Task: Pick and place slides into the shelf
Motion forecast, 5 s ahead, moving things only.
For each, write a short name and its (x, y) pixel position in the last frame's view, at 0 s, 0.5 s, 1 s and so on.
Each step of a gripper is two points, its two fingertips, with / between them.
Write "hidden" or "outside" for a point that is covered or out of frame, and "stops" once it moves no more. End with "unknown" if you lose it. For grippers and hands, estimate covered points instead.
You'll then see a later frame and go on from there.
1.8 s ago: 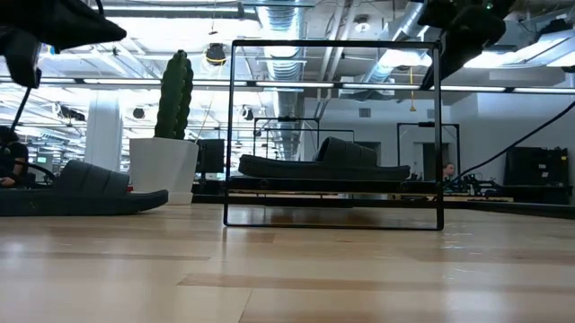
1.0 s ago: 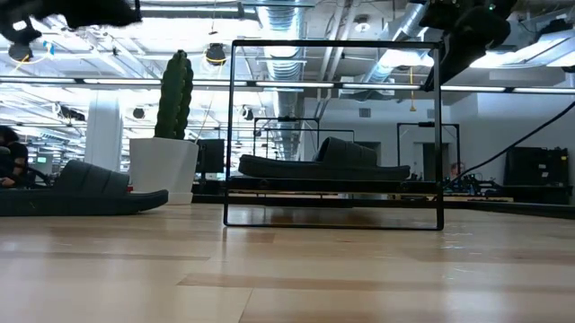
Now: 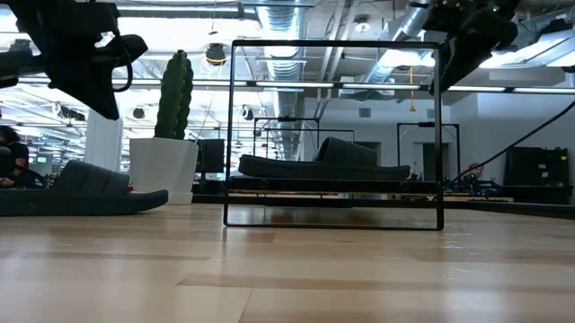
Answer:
robot's left gripper: (115, 120)/(115, 120) (115, 120)/(115, 120) (127, 114)/(127, 114) (135, 109)/(119, 119) (114, 124)/(87, 133) (99, 160)/(67, 167) (98, 170)/(65, 177) (112, 168)/(81, 177) (84, 186)/(82, 186) (92, 178)/(91, 179) (96, 177)/(96, 177)
robot's right gripper: (438, 92)/(430, 96) (437, 97)/(432, 100) (436, 96)/(432, 100) (436, 96)/(432, 100) (436, 97)/(432, 100) (436, 97)/(432, 100) (436, 97)/(432, 100) (436, 97)/(432, 100) (436, 97)/(432, 100) (434, 96)/(429, 99) (417, 87)/(414, 90)

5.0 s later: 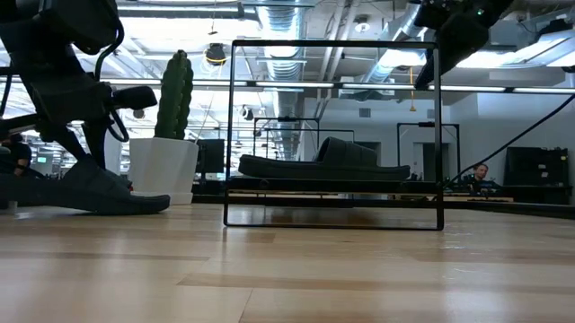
black slide sandal: (74, 190) (76, 159) (77, 135) (96, 100) (154, 64) (218, 71) (275, 71) (312, 76) (325, 81) (326, 90) (330, 91)
robot's left gripper: (96, 177)/(96, 177) (113, 154)/(113, 154) (115, 127)/(115, 127) (124, 98)/(124, 98) (201, 41)/(201, 41) (251, 63)/(251, 63) (298, 43)/(298, 43) (343, 50)/(343, 50) (352, 50)/(352, 50) (356, 74)/(356, 74) (357, 73)/(357, 73)
robot's right gripper: (417, 87)/(414, 90) (410, 85)/(409, 87) (408, 87)/(409, 87) (400, 74)/(397, 77) (400, 67)/(394, 72) (407, 72)/(400, 78) stops

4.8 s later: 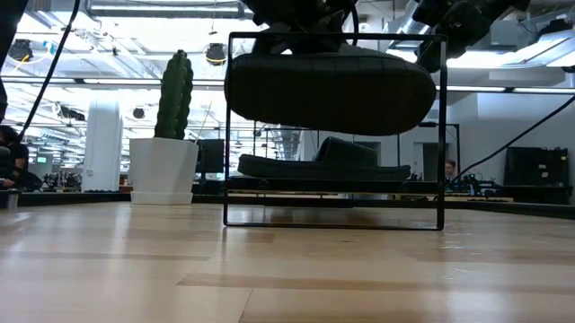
black slide sandal: (330, 91) (331, 91) (332, 91) (333, 92) (336, 93) (357, 146) (362, 158) stops
robot's left gripper: (357, 73)/(357, 73) (358, 72)/(356, 74) (361, 68)/(356, 72) (368, 61)/(356, 72) (368, 61)/(356, 73) (367, 97)/(356, 109) (347, 105)/(335, 118) (316, 52)/(310, 57) outside (215, 5)/(215, 5) (183, 8)/(183, 8)
robot's right gripper: (410, 74)/(403, 81) (410, 74)/(403, 81) (410, 74)/(403, 81) (410, 74)/(403, 81) (410, 74)/(403, 81) (410, 75)/(404, 82) (411, 75)/(404, 82) (410, 75)/(404, 82) (410, 74)/(405, 83) (416, 41)/(404, 59) (450, 124)/(440, 143)

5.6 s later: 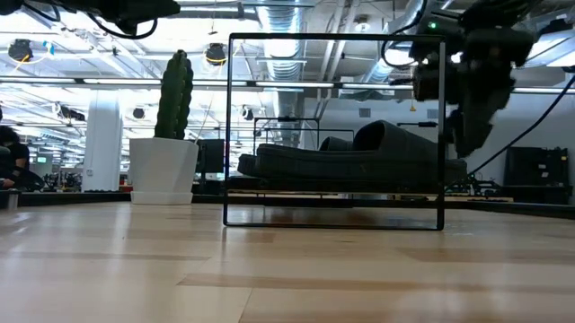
black slide sandal: (362, 158) (362, 158) (362, 158) (362, 158) (336, 156) stops
robot's left gripper: (181, 10)/(181, 10) (180, 14)/(180, 14) (180, 14)/(180, 14) (180, 20)/(180, 20) (179, 21)/(179, 21) (177, 29)/(177, 29) (166, 10)/(166, 10) (155, 42)/(155, 42) (145, 54)/(145, 54) (141, 67)/(141, 67) (138, 86)/(138, 86)
robot's right gripper: (468, 134)/(460, 155) (468, 165)/(468, 165) (445, 146)/(445, 146) (470, 173)/(470, 173) (457, 179)/(457, 179) (455, 171)/(455, 171) (404, 92)/(404, 92) (435, 82)/(435, 82) (445, 112)/(445, 112) stops

